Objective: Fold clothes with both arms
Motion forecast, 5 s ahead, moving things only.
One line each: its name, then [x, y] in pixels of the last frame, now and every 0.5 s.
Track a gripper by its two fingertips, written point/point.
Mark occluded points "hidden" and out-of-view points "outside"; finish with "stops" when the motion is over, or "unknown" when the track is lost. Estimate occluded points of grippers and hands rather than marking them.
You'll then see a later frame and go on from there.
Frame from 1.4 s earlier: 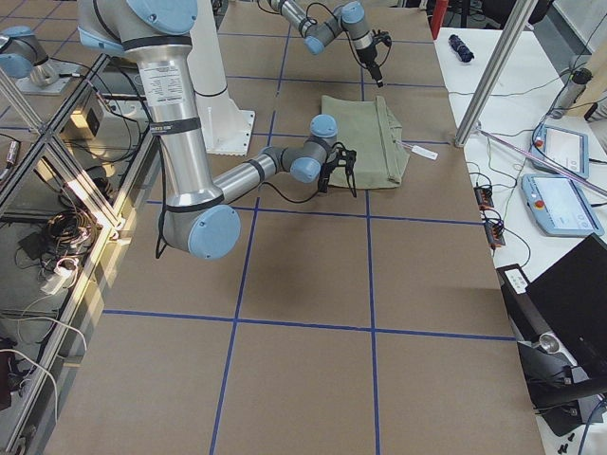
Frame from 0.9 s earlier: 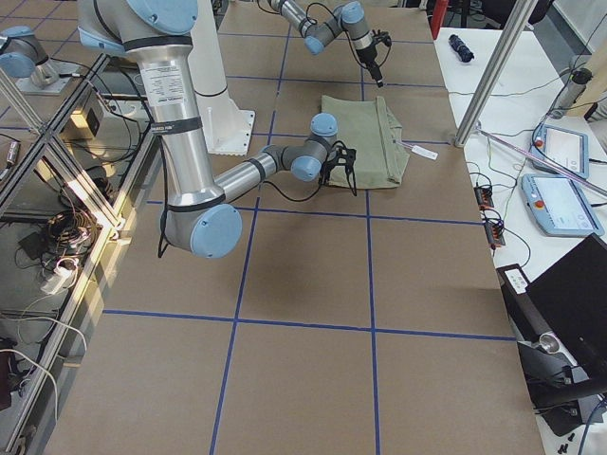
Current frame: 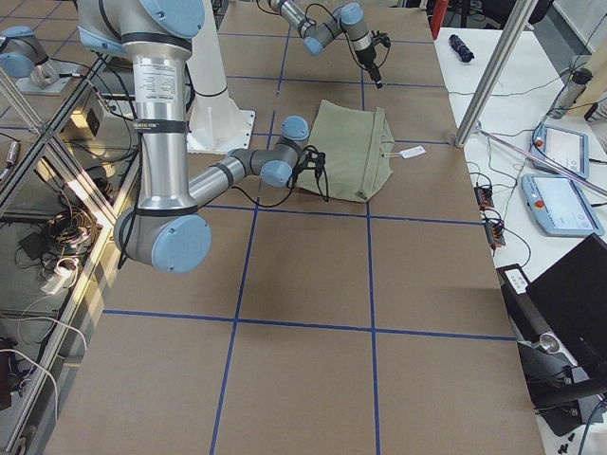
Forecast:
olive green shirt: [344, 154] [324, 160] [304, 167] [292, 171] [292, 171] [292, 171] [292, 171] [295, 169] [313, 160] [331, 152] [349, 143]
robot's left gripper: [374, 81]/[379, 89] [369, 84]/[374, 92] [367, 87]/[371, 95] [349, 95]/[352, 102] [315, 109]/[320, 116] [303, 114]/[309, 122] [301, 118]/[306, 125] [307, 122]/[308, 123] [319, 117]/[319, 117] [347, 111]/[348, 111] [384, 107]/[385, 108]
robot's right gripper: [293, 184]/[293, 185] [236, 186]/[236, 187] [218, 173]/[216, 182] [260, 159]/[253, 180] [300, 148]/[294, 171] [308, 149]/[301, 171] stops

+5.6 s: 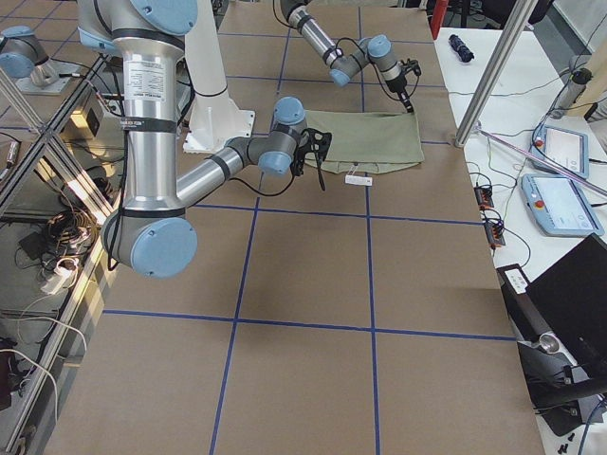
robot's left gripper: [410, 111]/[410, 112] [414, 108]/[417, 115] [405, 95]/[408, 104] [384, 80]/[385, 89] [373, 70]/[372, 79] stops
robot's right gripper: [309, 150]/[301, 173] [309, 149]/[302, 172] [316, 145]/[310, 167] [316, 132]/[313, 150] [305, 132]/[304, 146] [305, 141]/[307, 153] [303, 148]/[305, 160] [303, 150]/[305, 163] [304, 158]/[307, 170] [305, 164]/[308, 177] [317, 148]/[321, 161]

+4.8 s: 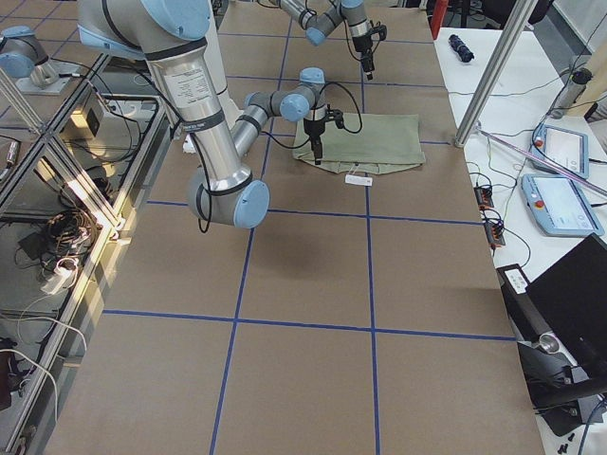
robot's right gripper: [314, 151]/[318, 165] [317, 148]/[322, 161] [313, 153]/[317, 166] [313, 159]/[317, 172] [310, 171]/[314, 184] [325, 157]/[329, 171] [340, 152]/[345, 165] [346, 156]/[351, 169] [350, 163]/[355, 176] [360, 174]/[368, 188] [377, 158]/[385, 171]

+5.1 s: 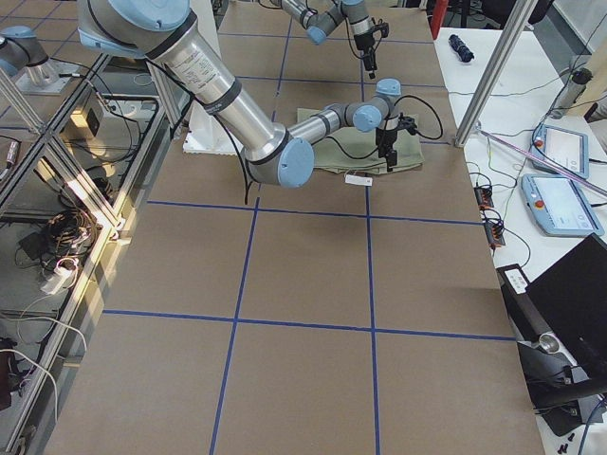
robot's left gripper: [375, 72]/[372, 80] [375, 71]/[373, 79] [375, 71]/[373, 79] [375, 72]/[373, 79] [374, 73]/[372, 81] [347, 88]/[349, 93] [314, 97]/[320, 102] [296, 110]/[302, 116] [300, 114]/[305, 120] [302, 113]/[307, 118] [299, 109]/[305, 116]
robot's right gripper: [381, 158]/[389, 171] [388, 158]/[396, 170] [392, 163]/[401, 175] [401, 169]/[411, 181] [402, 165]/[411, 178] [379, 154]/[388, 170] [355, 144]/[359, 161] [352, 143]/[356, 161] stops

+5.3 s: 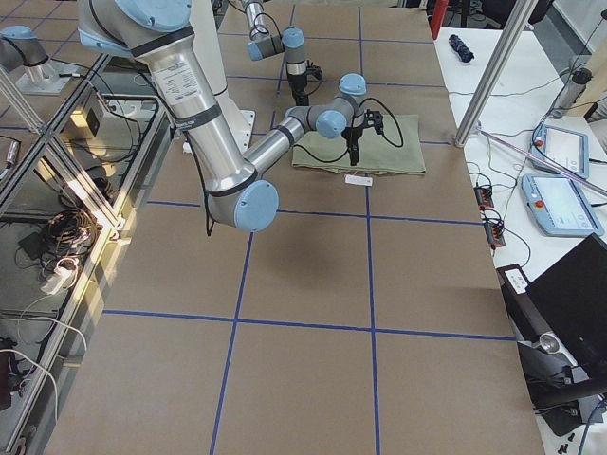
robot's right gripper: [349, 147]/[353, 165] [349, 148]/[353, 166] [349, 149]/[352, 166] [345, 147]/[347, 165] [325, 140]/[320, 156] [303, 144]/[291, 158] [298, 152]/[285, 165] [298, 153]/[285, 166] [296, 155]/[286, 165] [293, 158]/[292, 158] [295, 154]/[295, 154]

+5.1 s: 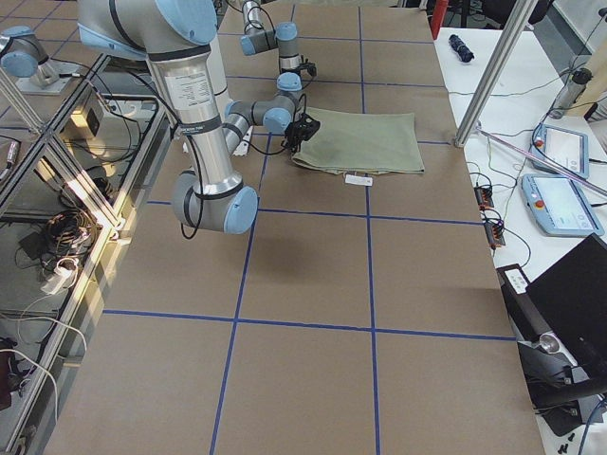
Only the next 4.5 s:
olive green shirt: [356, 141] [342, 138] [328, 135] [331, 133] [339, 132] [344, 134] [349, 136] stops
robot's left gripper: [295, 114]/[295, 114] [275, 107]/[275, 108] [267, 96]/[267, 97] [299, 91]/[299, 91] [331, 88]/[332, 89] [346, 91]/[346, 91] [359, 98]/[359, 98] [365, 100]/[365, 101] [371, 95]/[374, 98] [374, 85]/[380, 93]
robot's right gripper: [295, 152]/[295, 153] [280, 138]/[280, 138] [273, 129]/[273, 129] [306, 121]/[306, 121] [343, 120]/[343, 121] [364, 126]/[364, 127] [366, 134]/[366, 135] [368, 138]/[367, 138] [375, 131]/[367, 140] [373, 122]/[363, 137]

